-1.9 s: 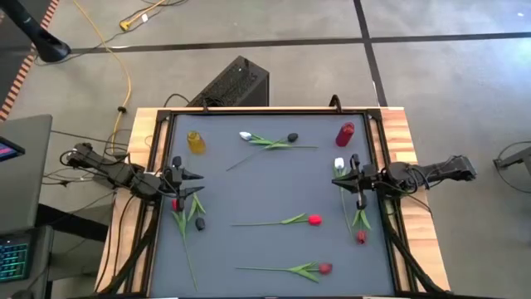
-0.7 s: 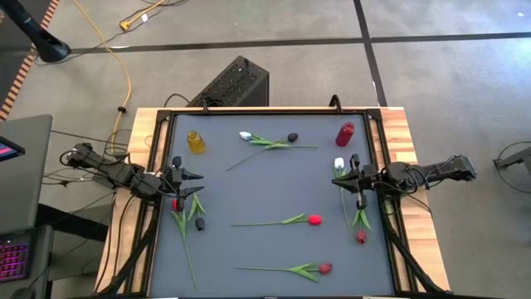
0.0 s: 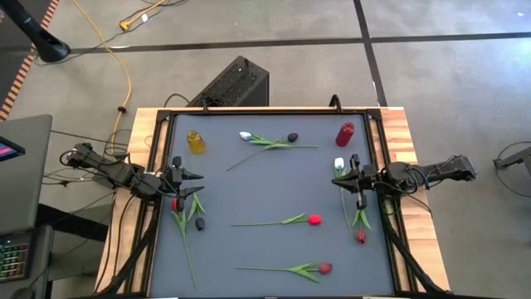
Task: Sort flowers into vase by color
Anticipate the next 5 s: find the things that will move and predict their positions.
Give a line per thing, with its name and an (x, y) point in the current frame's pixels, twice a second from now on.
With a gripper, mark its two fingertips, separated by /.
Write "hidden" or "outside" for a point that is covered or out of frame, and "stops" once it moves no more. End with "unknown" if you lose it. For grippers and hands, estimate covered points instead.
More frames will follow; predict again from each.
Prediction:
black tulip: (267, 148) (267, 148) (267, 148) (267, 148) (267, 148) (267, 148) (267, 148) (267, 148) (267, 148) (274, 151) (288, 138)
robot's left gripper: (203, 179)/(204, 188) (203, 179)/(204, 188) (204, 182)/(205, 190) (204, 170)/(204, 176) (215, 173)/(215, 181) (242, 174)/(242, 183) (251, 148)/(254, 155) (251, 151)/(254, 157) (251, 154)/(253, 160) (255, 155)/(255, 155) (276, 158)/(276, 158)
robot's right gripper: (332, 182)/(332, 181) (332, 182)/(332, 181) (332, 182)/(332, 181) (333, 178)/(333, 177) (339, 175)/(339, 174) (332, 179)/(332, 178) (322, 176)/(322, 175) (310, 182)/(309, 175) (307, 194)/(306, 186) (308, 196)/(307, 189) (309, 201)/(308, 194)

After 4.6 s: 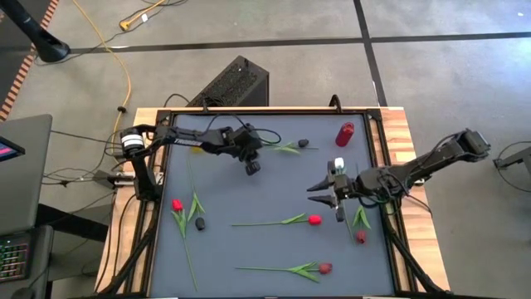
black tulip: (276, 151) (291, 135) (306, 119) (308, 104) (309, 102) (313, 107) (315, 109) (316, 111) (318, 115) (331, 108) (351, 93)
robot's left gripper: (259, 156)/(259, 156) (279, 156)/(279, 156) (295, 137)/(295, 137) (296, 123)/(296, 123) (299, 125)/(299, 125) (300, 129)/(300, 129) (301, 130)/(301, 130) (301, 131)/(301, 131) (300, 128)/(300, 131) (286, 130)/(286, 136) (267, 134)/(268, 140)
robot's right gripper: (308, 198)/(307, 190) (309, 201)/(308, 194) (310, 203)/(309, 196) (312, 204)/(311, 197) (306, 163)/(308, 156) (297, 143)/(298, 137) (290, 139)/(291, 132) (290, 138)/(291, 134) (294, 137)/(295, 135) (319, 123)/(319, 122) (341, 114)/(342, 114)

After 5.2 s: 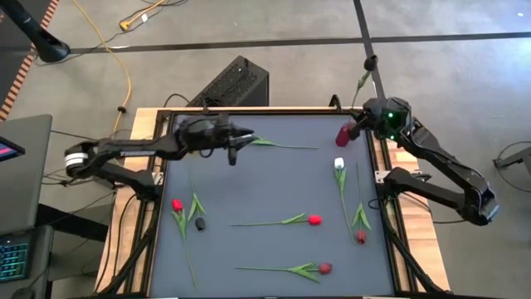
black tulip: (359, 88) (361, 89) (361, 94) (359, 97) (355, 99) (351, 101) stops
robot's left gripper: (254, 132)/(255, 137) (243, 132)/(244, 138) (243, 134)/(245, 139) (243, 135)/(245, 140) (243, 135)/(245, 140) (243, 135)/(245, 141) (245, 146)/(246, 151) (244, 165)/(244, 170) (208, 157)/(212, 161) (194, 176)/(199, 177) (191, 186)/(197, 186)
robot's right gripper: (349, 111)/(349, 111) (352, 110)/(352, 109) (351, 114)/(351, 113) (348, 121)/(350, 121) (347, 127)/(353, 124) (348, 128)/(356, 123) (335, 146)/(340, 141) (320, 175)/(321, 167) (304, 198)/(303, 188) (294, 203)/(292, 192) (293, 203)/(291, 192)

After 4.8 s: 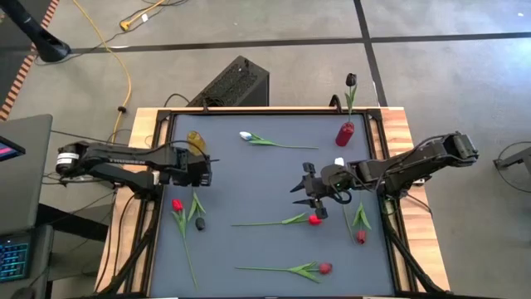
black tulip: (196, 201) (195, 201) (196, 200) (199, 201) (216, 201) (230, 201) (236, 200) (238, 199) (238, 199) (243, 206) (257, 201)
robot's left gripper: (190, 183)/(196, 184) (193, 188)/(199, 188) (194, 189)/(198, 189) (198, 189)/(198, 190) (216, 193)/(216, 193) (242, 188)/(242, 188) (244, 188)/(244, 188) (244, 188)/(244, 188) (244, 188)/(244, 188) (244, 183)/(245, 184) (244, 168)/(246, 171)
robot's right gripper: (293, 203)/(291, 192) (294, 203)/(291, 192) (294, 203)/(291, 192) (294, 203)/(291, 192) (294, 203)/(291, 192) (285, 200)/(281, 192) (260, 188)/(258, 184) (247, 176)/(244, 172) (246, 175)/(245, 173) (247, 189)/(247, 189) (264, 185)/(264, 184)

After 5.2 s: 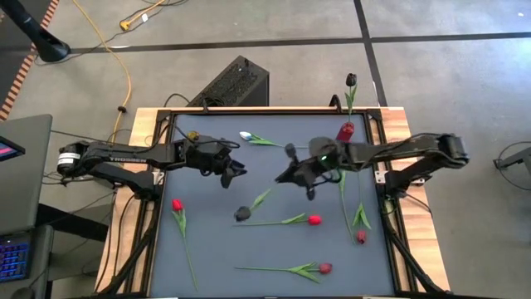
black tulip: (265, 194) (314, 153) (350, 119) (367, 103) (368, 97) (363, 96) (357, 97) (353, 100) (350, 106) stops
robot's left gripper: (244, 167)/(246, 171) (246, 162)/(248, 168) (248, 147)/(250, 154) (255, 151)/(257, 158) stops
robot's right gripper: (276, 181)/(276, 180) (316, 149)/(316, 148) (345, 122)/(346, 121) (362, 111)/(363, 110) (362, 106)/(363, 106) (356, 105)/(357, 105) (351, 107)/(352, 107) (350, 108)/(352, 107) (348, 109)/(354, 106) (340, 114)/(347, 109) (324, 120)/(331, 113)

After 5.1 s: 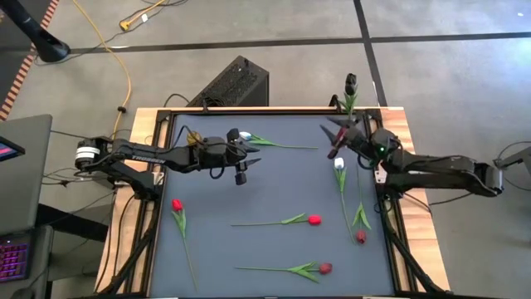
robot's left gripper: (259, 151)/(261, 158) (262, 154)/(263, 162) (265, 166)/(265, 174) (265, 187)/(264, 195) (268, 209)/(268, 217) (283, 225)/(284, 233) (277, 223)/(277, 230) (281, 221)/(281, 229) stops
robot's right gripper: (320, 125)/(325, 117) (309, 160)/(311, 150) (299, 196)/(298, 186) (287, 237)/(284, 227) (308, 250)/(304, 240) (323, 266)/(318, 257) (329, 270)/(323, 260) (330, 264)/(325, 254) (329, 237)/(327, 230) (339, 221)/(338, 214) (346, 223)/(343, 214)

